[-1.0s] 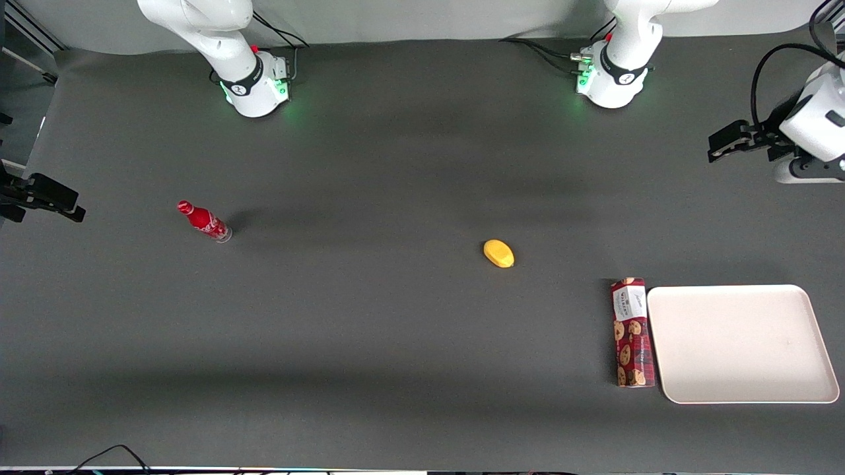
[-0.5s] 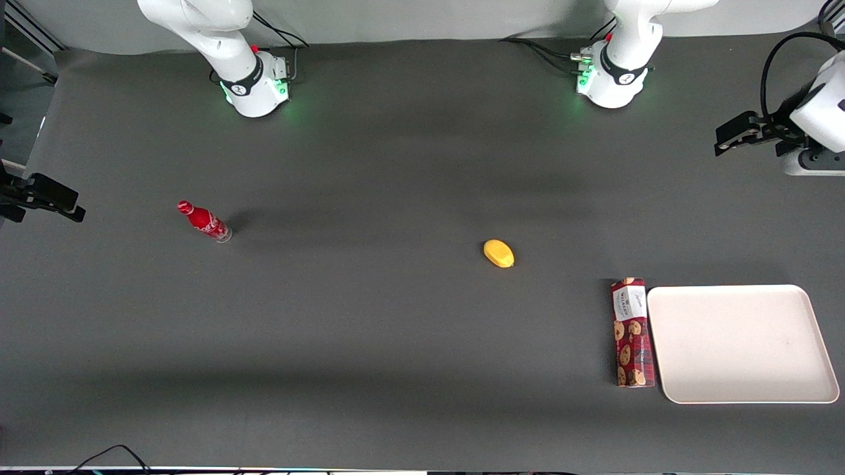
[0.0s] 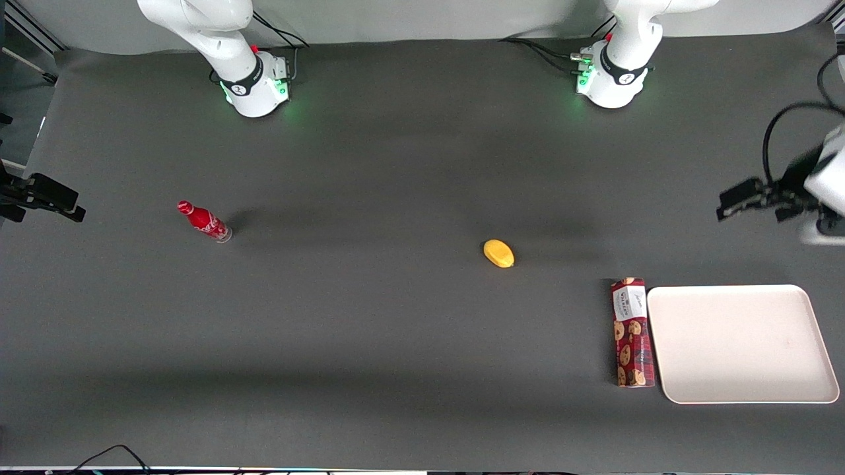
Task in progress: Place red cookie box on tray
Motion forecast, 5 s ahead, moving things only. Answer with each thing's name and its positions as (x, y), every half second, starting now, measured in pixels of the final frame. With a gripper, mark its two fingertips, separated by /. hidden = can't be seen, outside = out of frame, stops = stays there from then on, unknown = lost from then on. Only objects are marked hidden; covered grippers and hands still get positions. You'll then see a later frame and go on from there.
red cookie box: (632, 332) (632, 332) (632, 332) (634, 333) (666, 315) (727, 277) (821, 244) hidden (841, 283) (828, 320) (816, 327)
gripper: (718, 222)/(771, 223) (656, 310)/(700, 313) (614, 328)/(650, 330) (619, 333)/(632, 334) (647, 329)/(654, 329) (711, 280)/(719, 280) (827, 256)/(837, 256) outside outside (817, 321)/(825, 322) (803, 326)/(827, 328)

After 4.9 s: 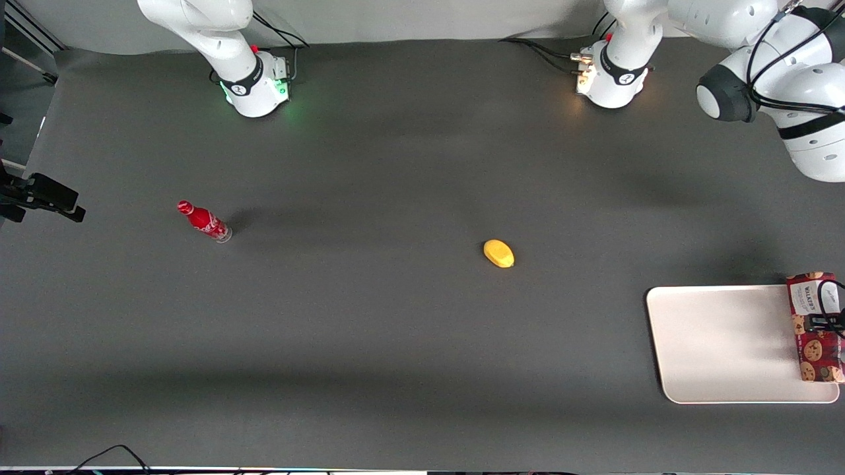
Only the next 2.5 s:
gripper: (805, 326)/(823, 327) (826, 320)/outside outside (819, 197)/outside (719, 179)/(770, 177) unknown

